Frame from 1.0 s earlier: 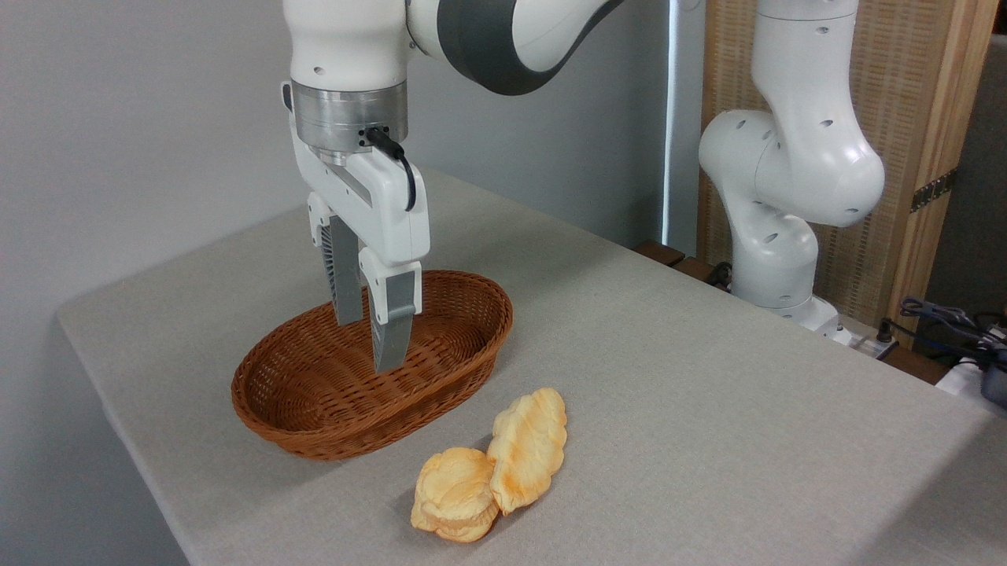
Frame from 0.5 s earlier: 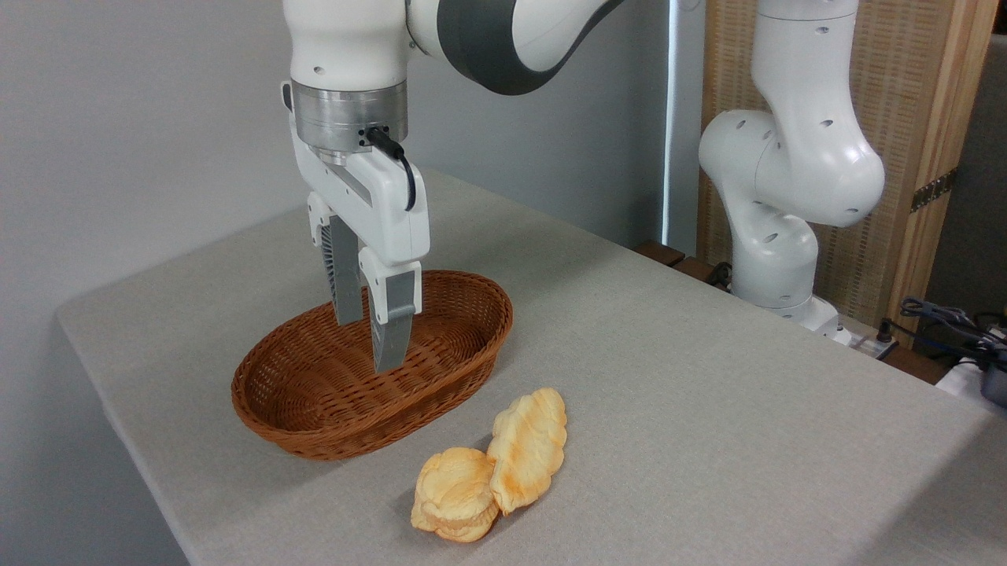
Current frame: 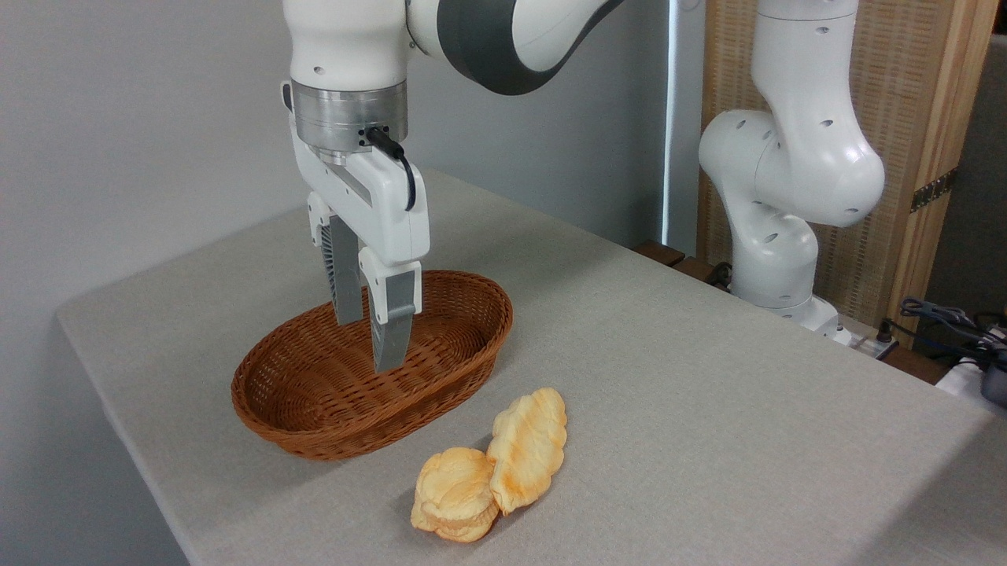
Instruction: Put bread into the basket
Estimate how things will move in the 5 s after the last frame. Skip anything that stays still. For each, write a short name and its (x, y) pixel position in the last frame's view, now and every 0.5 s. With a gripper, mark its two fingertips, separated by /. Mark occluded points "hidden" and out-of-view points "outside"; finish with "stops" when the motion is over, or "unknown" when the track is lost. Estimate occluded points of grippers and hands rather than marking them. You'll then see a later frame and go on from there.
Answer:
long ridged bread: (527, 450) (527, 450) (527, 450) (527, 450) (527, 450) (527, 450) (527, 453) (510, 431) (480, 391) (451, 352) (411, 342)
robot gripper: (349, 322)/(389, 369) (351, 324)/(390, 371) (359, 322)/(404, 368) (449, 354)/(511, 400) (488, 396)/(559, 441) (486, 429)/(551, 472) (493, 437)/(546, 473) (480, 416)/(523, 448) (455, 376)/(488, 406) (430, 335)/(452, 364) (396, 327)/(409, 352)

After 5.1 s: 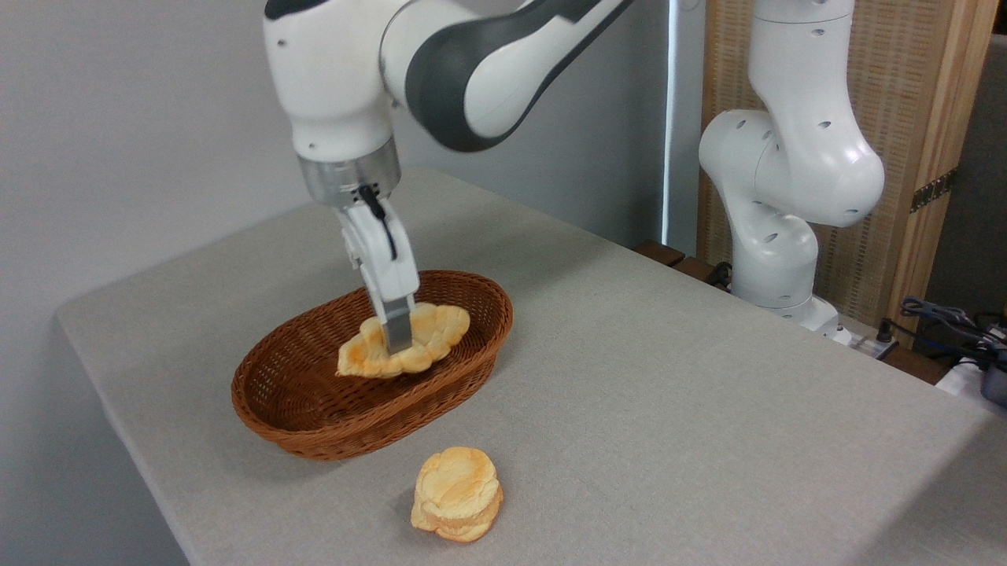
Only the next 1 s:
long ridged bread: (403, 341) (376, 368) (367, 363)
robot gripper: (389, 327)/(400, 351) (372, 342)/(388, 372) (334, 313)/(359, 360)

